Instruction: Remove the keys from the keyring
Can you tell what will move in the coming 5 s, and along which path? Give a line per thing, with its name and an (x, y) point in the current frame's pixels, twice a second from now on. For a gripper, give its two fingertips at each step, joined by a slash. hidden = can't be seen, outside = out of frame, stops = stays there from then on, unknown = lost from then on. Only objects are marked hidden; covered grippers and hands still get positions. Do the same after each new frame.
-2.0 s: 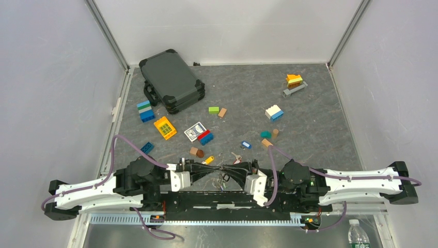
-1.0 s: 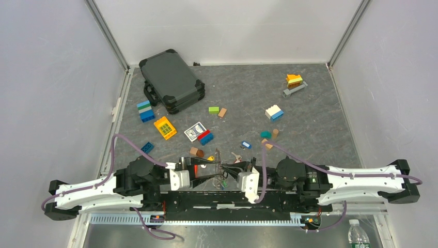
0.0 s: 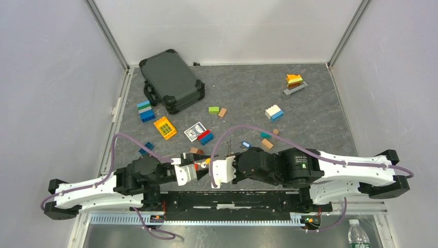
metal keyring with tagged keys: (229, 159) hidden hidden hidden hidden (224, 173) (224, 173) (224, 173) hidden (225, 168) (224, 168)
robot's left gripper: (220, 156)/(221, 164) (219, 160)/(220, 168) (224, 162)/(226, 170) (228, 164)/(229, 172) (229, 163)/(230, 171) (228, 163)/(229, 170) (228, 163)/(229, 170) (228, 165)/(229, 168) (229, 166)/(229, 166) (225, 164)/(225, 164) (224, 164)/(224, 164)
robot's right gripper: (230, 157)/(230, 157) (239, 163)/(239, 163) (235, 165)/(235, 165) (232, 166)/(232, 166) (232, 165)/(232, 165) (230, 165)/(230, 165) (229, 165)/(229, 165) (229, 166)/(229, 166) (230, 166)/(230, 166) (231, 166)/(230, 163) (225, 166)/(225, 162)

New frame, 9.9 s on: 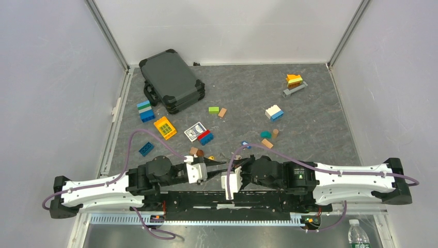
metal keyring with tagged keys: (231, 170) (235, 169) (228, 169) (225, 169) (224, 169) (225, 169) (224, 169) stops
robot's right gripper: (231, 161)/(231, 161) (232, 159)/(232, 159) (231, 164)/(231, 164) (230, 166)/(230, 166) (229, 165)/(229, 165) (227, 166)/(227, 166) (228, 166)/(228, 166) (230, 167)/(230, 162) (226, 171)/(226, 167) (223, 170)/(223, 167) (223, 168)/(223, 167)

